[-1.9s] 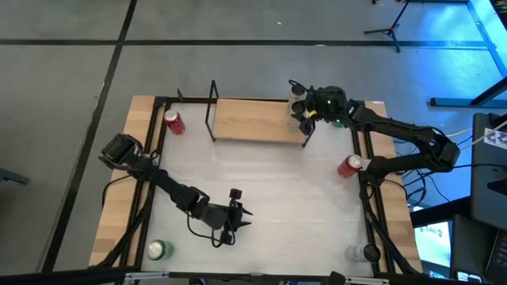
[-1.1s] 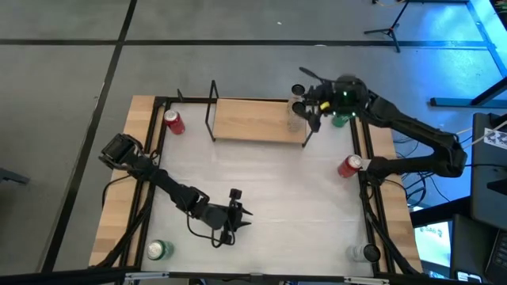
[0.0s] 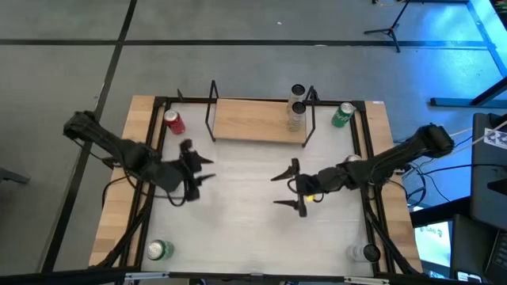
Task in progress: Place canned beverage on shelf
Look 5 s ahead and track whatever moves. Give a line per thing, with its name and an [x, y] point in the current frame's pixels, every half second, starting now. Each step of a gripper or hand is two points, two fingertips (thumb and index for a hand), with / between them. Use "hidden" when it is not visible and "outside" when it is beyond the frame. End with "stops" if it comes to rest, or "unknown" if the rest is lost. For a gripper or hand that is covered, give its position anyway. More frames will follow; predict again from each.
silver can with black lid: hidden hidden hidden hidden hidden [177, 201] [179, 227] [179, 243] [177, 245] [179, 247] hidden
robot's left gripper: [213, 163]/[215, 173] [199, 157]/[202, 167] [197, 155]/[203, 174] [171, 157]/[184, 171] [161, 168]/[175, 181] [155, 170]/[170, 183] [161, 172]/[173, 186] [188, 200]/[192, 218] [194, 229]/[196, 248] [186, 240]/[185, 261] [194, 231]/[192, 251]
robot's right gripper: [273, 201]/[271, 180] [268, 203]/[265, 183] [268, 203]/[266, 183] [268, 203]/[266, 182] [268, 203]/[267, 182] [269, 203]/[267, 182] [268, 203]/[266, 182] [268, 203]/[266, 182] [272, 216]/[268, 196] [275, 228]/[269, 207] [274, 227]/[269, 206]

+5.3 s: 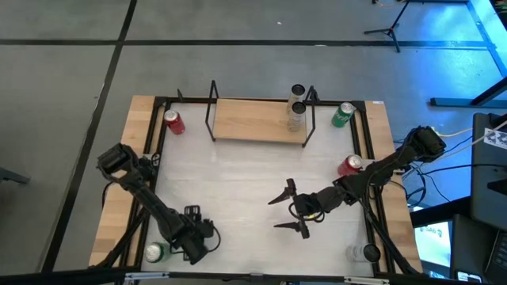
silver can with black lid: hidden [210, 219] [223, 207] [245, 215] [253, 223] [254, 225] [251, 223] [253, 207] [253, 203] [255, 206] [257, 208]
robot's left gripper: [200, 226]/[201, 241] [224, 214]/[225, 227] [234, 199]/[239, 213] [258, 208]/[259, 224] [262, 220]/[261, 237] [263, 220]/[262, 237] [255, 210]/[256, 234] [218, 190]/[222, 213] [240, 185]/[244, 206] [241, 190]/[244, 210] [242, 192]/[245, 211]
robot's right gripper: [273, 225]/[269, 204] [272, 221]/[269, 200] [259, 215]/[258, 194] [251, 222]/[248, 201] [248, 225]/[246, 203] [247, 229]/[243, 210] [247, 225]/[244, 209] [258, 212]/[259, 197] [265, 208]/[266, 194] [270, 213]/[270, 199] [271, 215]/[271, 201]

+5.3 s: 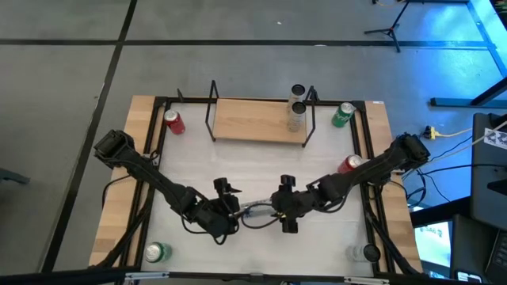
silver can with black lid: [258, 209] [262, 205] [270, 202] [279, 201] [280, 199] [279, 199] [278, 200] [278, 201] [278, 201] [276, 202] [272, 201]
robot's left gripper: [243, 192]/[246, 211] [246, 187]/[251, 206] [246, 186]/[250, 206] [235, 196]/[237, 216] [235, 197]/[237, 217] [235, 197]/[237, 217] [235, 197]/[238, 218] [239, 197]/[242, 217] [260, 202]/[265, 221] [274, 218]/[273, 237] [269, 212]/[270, 230]
robot's right gripper: [271, 213]/[271, 199] [268, 211]/[268, 196] [274, 209]/[274, 194] [286, 204]/[289, 190] [284, 200]/[287, 187] [282, 200]/[285, 187] [280, 202]/[282, 186] [284, 207]/[285, 186] [297, 198]/[303, 179] [282, 189]/[291, 172] [279, 197]/[285, 179]

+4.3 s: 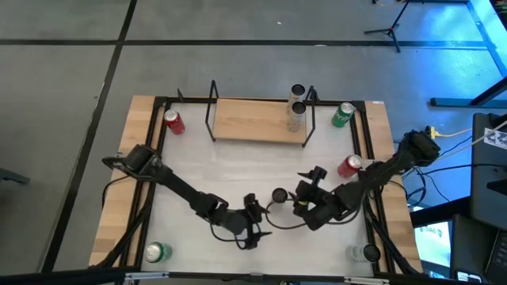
silver can with black lid: [278, 201] [273, 203] [270, 199] [269, 199] [267, 200] [267, 200] [272, 199] [271, 199] [270, 200] stops
robot's left gripper: [271, 215]/[272, 233] [274, 213]/[274, 232] [263, 202]/[267, 220] [260, 222]/[259, 241] [267, 207]/[269, 226] [261, 203]/[264, 221] [256, 202]/[259, 221] [263, 217]/[263, 236] [265, 206]/[267, 224] [257, 207]/[258, 226] [239, 220]/[237, 239]
robot's right gripper: [288, 191]/[297, 174] [278, 193]/[286, 175] [278, 204]/[284, 185] [281, 199]/[287, 181] [273, 189]/[281, 171] [274, 202]/[279, 183] [283, 206]/[287, 188] [279, 189]/[287, 171] [278, 194]/[284, 176] [282, 203]/[286, 184] [274, 207]/[277, 186]

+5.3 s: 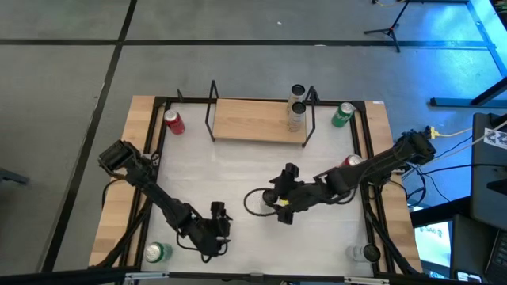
silver can with black lid: [269, 202] [269, 202] [269, 201] [267, 195] [266, 172] [268, 139] [277, 109] [280, 100] [277, 104] stops
human hand: outside outside outside outside outside outside outside [330, 279]/[326, 265] [324, 276]/[318, 262] [320, 273]/[311, 257] [319, 272]/[309, 254]
robot's left gripper: [233, 221]/[231, 240] [233, 222]/[231, 241] [234, 221]/[232, 240] [234, 220]/[232, 239] [234, 221]/[232, 240] [234, 220]/[232, 239] [242, 203]/[241, 221] [243, 198]/[243, 216] [245, 191]/[246, 209] stops
robot's right gripper: [266, 204]/[270, 183] [265, 208]/[268, 188] [265, 205]/[268, 187] [265, 202]/[266, 188] [261, 177]/[263, 162] [262, 139]/[264, 125] [275, 103]/[278, 91] [278, 94]/[280, 83] [272, 101]/[274, 91] stops

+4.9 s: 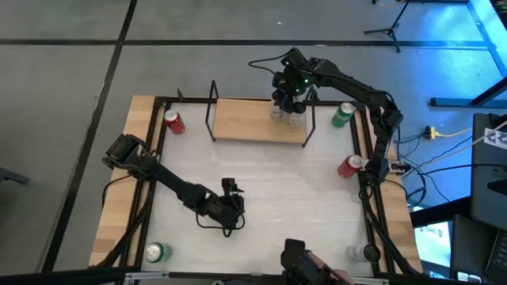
human hand: [318, 272]/[308, 253] [320, 273]/[311, 257] [321, 274]/[313, 260] [321, 274]/[314, 258] [321, 273]/[315, 256] [321, 273]/[316, 253] [320, 279]/[316, 265] outside outside outside outside
robot's left gripper: [245, 192]/[245, 210] [245, 192]/[245, 210] [245, 192]/[246, 210] [245, 192]/[246, 210] [245, 192]/[246, 210] [245, 190]/[247, 207] [246, 190]/[247, 207] [247, 192]/[248, 210] [255, 204]/[256, 222] [267, 209]/[266, 229] [263, 220]/[262, 241]
robot's right gripper: [275, 104]/[277, 92] [277, 101]/[280, 89] [276, 102]/[278, 90] [277, 103]/[279, 91] [278, 104]/[281, 93] [278, 105]/[282, 92] [278, 101]/[282, 84] [290, 134]/[291, 116] [320, 178]/[325, 158] [346, 220]/[353, 200] [365, 256]/[375, 237]

